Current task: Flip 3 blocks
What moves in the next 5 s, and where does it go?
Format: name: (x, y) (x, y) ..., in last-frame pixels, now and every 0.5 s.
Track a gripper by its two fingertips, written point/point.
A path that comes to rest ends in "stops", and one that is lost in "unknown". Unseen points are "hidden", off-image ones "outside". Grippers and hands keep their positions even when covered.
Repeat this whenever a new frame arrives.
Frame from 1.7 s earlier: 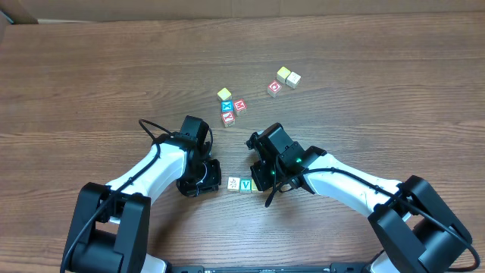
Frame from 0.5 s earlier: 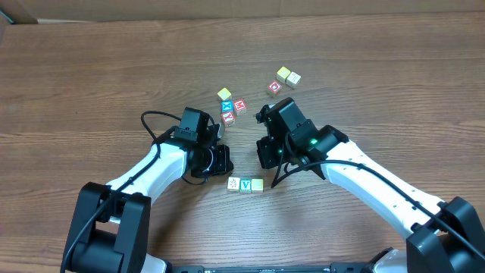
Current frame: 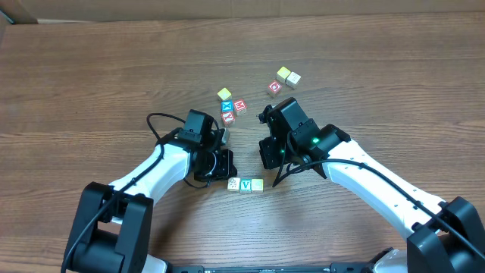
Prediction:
robot's left gripper: (235, 173)/(235, 173) (235, 175)/(235, 175) (235, 173)/(235, 173) (225, 169)/(225, 169) (212, 184)/(212, 184) (220, 187)/(220, 187) (220, 186)/(220, 186) (220, 185)/(220, 185) (227, 186)/(227, 186) stops
robot's right gripper: (264, 152)/(264, 152) (265, 154)/(265, 154) (265, 154)/(265, 154) (265, 155)/(266, 155) (282, 166)/(282, 166) (280, 180)/(280, 180) (274, 183)/(274, 183) (267, 185)/(267, 185) (268, 187)/(268, 187) stops

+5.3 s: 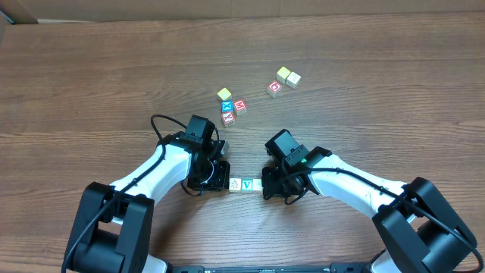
pale yellow block: (258, 185) (258, 185) (258, 183) (257, 182) (256, 180) (256, 178) (255, 176) stops
robot's right gripper: (266, 191)/(266, 191) (266, 190)/(266, 190) (265, 188)/(265, 188) (264, 186)/(264, 186) (264, 185)/(264, 185) (264, 183)/(264, 183) (263, 179)/(263, 179) stops

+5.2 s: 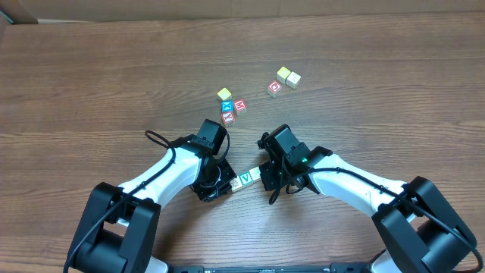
robot's left gripper: (229, 191)/(229, 191) (229, 191)/(229, 191) (229, 192)/(229, 192) (234, 196)/(234, 196) (235, 197)/(235, 197) (233, 200)/(233, 200) (231, 200)/(231, 200) (231, 199)/(231, 199) stops
robot's right gripper: (264, 176)/(264, 176) (263, 175)/(263, 175) (262, 173)/(262, 173) (262, 171)/(263, 171) (263, 170)/(263, 170) (269, 166)/(269, 166) (272, 161)/(272, 161) (264, 159)/(264, 159) (258, 162)/(258, 162) stops

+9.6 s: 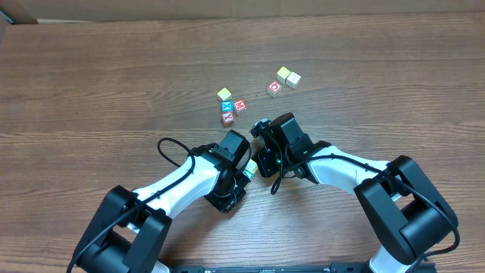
robot's left gripper: (239, 201)/(239, 201) (239, 201)/(239, 201) (239, 202)/(239, 202) (239, 202)/(239, 202) (238, 204)/(239, 204) (238, 205)/(238, 205) (238, 205)/(238, 205) (236, 205)/(236, 205) (235, 206)/(236, 206) (228, 201)/(228, 200) (229, 197)/(229, 197)
robot's right gripper: (253, 160)/(254, 159) (252, 159)/(253, 159) (249, 157)/(249, 157) (249, 157)/(249, 157) (248, 157)/(249, 157) (248, 158)/(248, 157) (248, 157)/(249, 157) (248, 157)/(249, 156) (259, 148)/(260, 147) (259, 147)/(261, 147) (255, 154)/(256, 153)

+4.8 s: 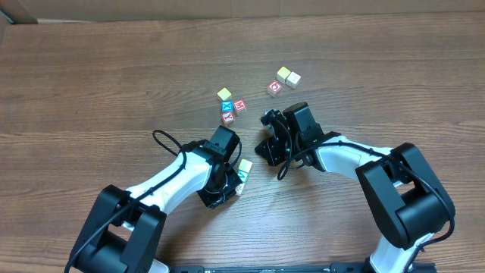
robot's right gripper: (256, 151)/(258, 150) (250, 159)/(251, 158) (248, 161)/(249, 160) stops

